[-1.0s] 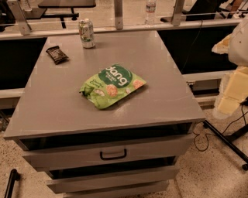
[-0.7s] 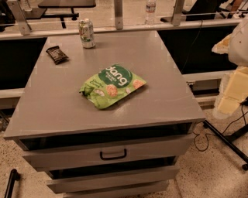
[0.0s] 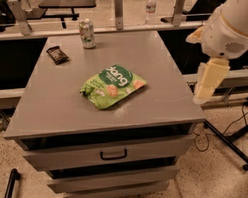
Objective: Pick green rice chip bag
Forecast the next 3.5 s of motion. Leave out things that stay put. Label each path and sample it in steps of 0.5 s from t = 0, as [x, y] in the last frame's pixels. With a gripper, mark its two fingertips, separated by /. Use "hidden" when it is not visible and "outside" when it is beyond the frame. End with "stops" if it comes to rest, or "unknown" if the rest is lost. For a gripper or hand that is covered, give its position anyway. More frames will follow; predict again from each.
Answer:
green rice chip bag: [112, 86] [112, 86] [112, 86] [112, 86] [111, 86] [110, 85] [109, 85] [119, 70]
robot gripper: [199, 102]/[196, 92] [173, 95]/[171, 84] [146, 94]/[143, 82] [132, 99]/[127, 85] [122, 104]/[117, 87] [116, 105]/[111, 89] [113, 101]/[110, 92] [122, 85]/[119, 78]

